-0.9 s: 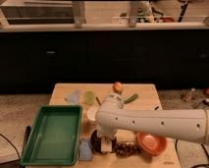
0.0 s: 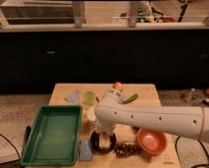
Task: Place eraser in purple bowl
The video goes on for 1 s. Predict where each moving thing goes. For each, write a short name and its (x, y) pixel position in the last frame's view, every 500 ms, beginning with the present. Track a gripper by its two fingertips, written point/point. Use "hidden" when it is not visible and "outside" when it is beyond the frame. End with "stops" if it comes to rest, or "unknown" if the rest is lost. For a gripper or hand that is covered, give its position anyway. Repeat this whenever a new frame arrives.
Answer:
robot's right gripper: (104, 132)/(100, 131) (109, 132)/(92, 130) (112, 131)/(88, 130)

